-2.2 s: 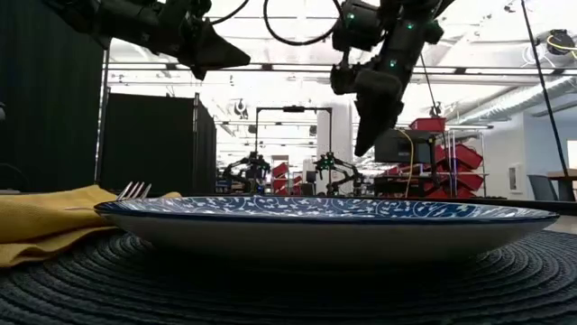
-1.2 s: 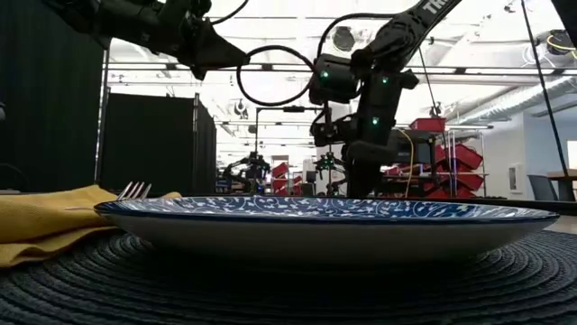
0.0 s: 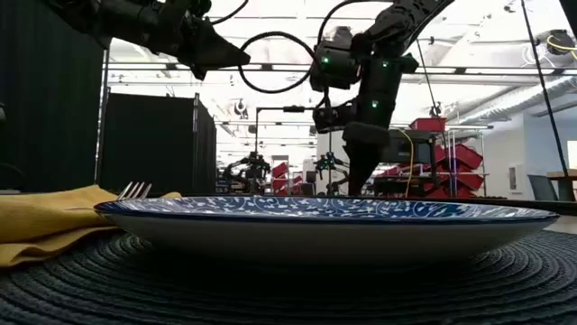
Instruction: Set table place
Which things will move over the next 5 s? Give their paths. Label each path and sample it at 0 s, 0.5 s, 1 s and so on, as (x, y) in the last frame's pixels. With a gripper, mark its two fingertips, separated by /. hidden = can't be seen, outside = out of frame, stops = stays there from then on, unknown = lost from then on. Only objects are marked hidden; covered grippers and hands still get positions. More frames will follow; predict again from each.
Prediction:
right gripper: (352, 196)/(355, 194) (349, 197)/(352, 195) (353, 203)/(357, 200) (354, 207)/(358, 204) (357, 210)/(361, 207) (357, 210)/(361, 207) (356, 209)/(360, 206) (352, 208)/(357, 205) (351, 208)/(355, 205) (350, 203)/(354, 201) (350, 202)/(354, 200)

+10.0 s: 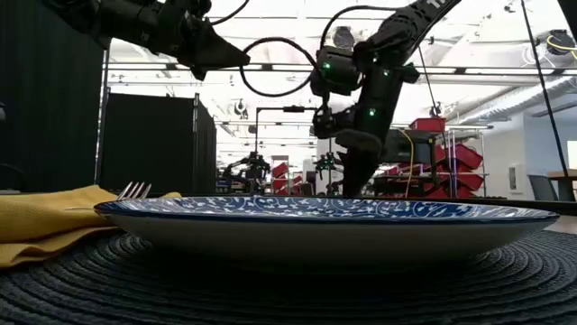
right gripper: (345, 201)/(350, 200) (352, 210)/(357, 208) (352, 209)/(356, 207) (353, 209)/(358, 206) (355, 206)/(359, 203) (356, 203)/(360, 201) (358, 200)/(362, 199) (360, 211)/(364, 208) (362, 215)/(366, 212) (370, 215)/(375, 212) (418, 218)/(424, 215)

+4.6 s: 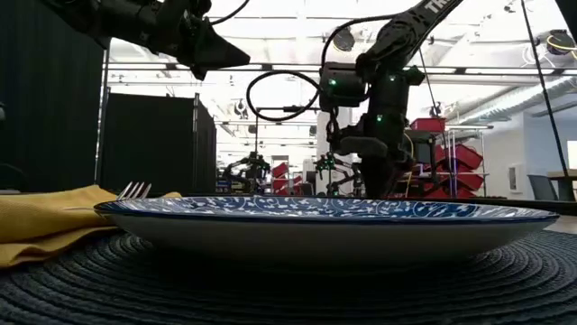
blue and white patterned plate: (326, 232) (326, 232) (326, 232) (320, 234) (320, 234) (318, 234) (311, 235) (305, 236) stops
dark round woven placemat: (302, 278) (302, 278) (302, 278) (298, 280) (298, 280) (297, 280) (293, 281) stops
right gripper: (372, 215)/(377, 212) (430, 218)/(435, 216) (474, 221)/(480, 218) (471, 207)/(475, 205) (470, 205)/(474, 203) (484, 226)/(490, 223) (471, 200)/(479, 197) (457, 173)/(468, 172) (484, 204)/(494, 202) (493, 224)/(504, 222) (490, 210)/(500, 207)

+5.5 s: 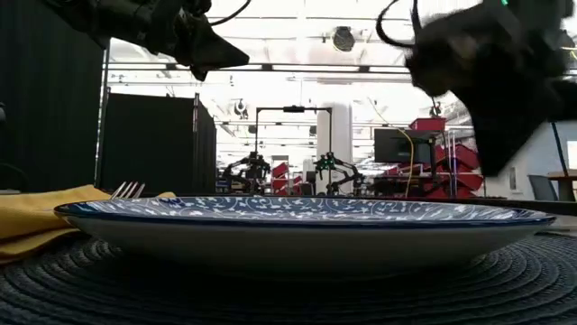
blue and white patterned plate: (305, 236) (305, 236) (303, 236) (300, 237) (297, 238) (295, 238) (294, 238) (294, 238) (294, 238) (325, 239) (325, 239)
yellow cloth napkin: (50, 221) (50, 221) (51, 221) (52, 221) (53, 220) (53, 220) (53, 220) (53, 220) (53, 220) (71, 220) (71, 220)
silver fork: (111, 198) (111, 198) (112, 198) (113, 198) (115, 198) (116, 198) (116, 198) (116, 198) (116, 198) (145, 198) (145, 198)
silver table knife: (537, 231) (537, 231) (538, 232) (540, 234) (542, 235) (543, 237) (543, 237) (543, 237) (543, 237) (552, 240) (552, 240)
right gripper: (487, 177)/(496, 174) (488, 196)/(499, 195) (492, 200)/(504, 200) (503, 212)/(514, 210) (514, 223)/(524, 220) (501, 225)/(510, 222) (453, 214)/(461, 210) (393, 201)/(401, 199) (371, 225)/(380, 221) (398, 224)/(407, 220) (393, 211)/(402, 209)

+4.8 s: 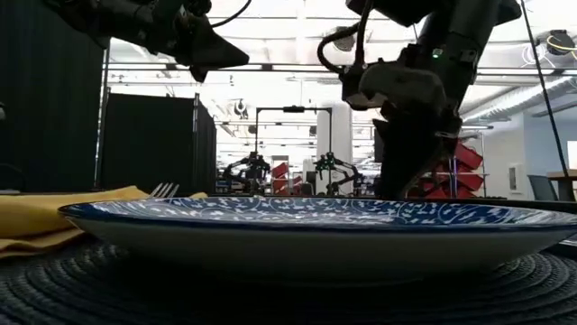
blue and white patterned plate: (325, 239) (325, 239) (325, 239) (325, 239) (325, 239) (325, 239) (325, 239) (325, 239) (325, 239) (327, 240) (341, 245)
yellow cloth napkin: (71, 220) (71, 220) (71, 220) (71, 220) (71, 220) (71, 220) (71, 220) (71, 220) (71, 220) (68, 221) (52, 226)
silver fork: (145, 198) (145, 198) (145, 198) (145, 198) (145, 198) (145, 198) (145, 198) (145, 198) (145, 198) (141, 198) (122, 198)
left gripper: (249, 60)/(201, 82) (249, 60)/(201, 82) (249, 60)/(201, 82) (249, 60)/(201, 82) (249, 60)/(201, 82) (249, 60)/(201, 82) (249, 60)/(201, 82) (223, 81)/(181, 101) (174, 127)/(148, 138) (109, 202)/(117, 192) (70, 215)/(85, 206)
right gripper: (383, 211)/(391, 209) (408, 211)/(417, 209) (412, 218)/(421, 215) (425, 224)/(434, 221) (444, 224)/(453, 222) (440, 217)/(448, 215) (415, 206)/(422, 203) (387, 195)/(393, 193) (363, 187)/(368, 185) (363, 188)/(368, 186) (374, 193)/(380, 191)

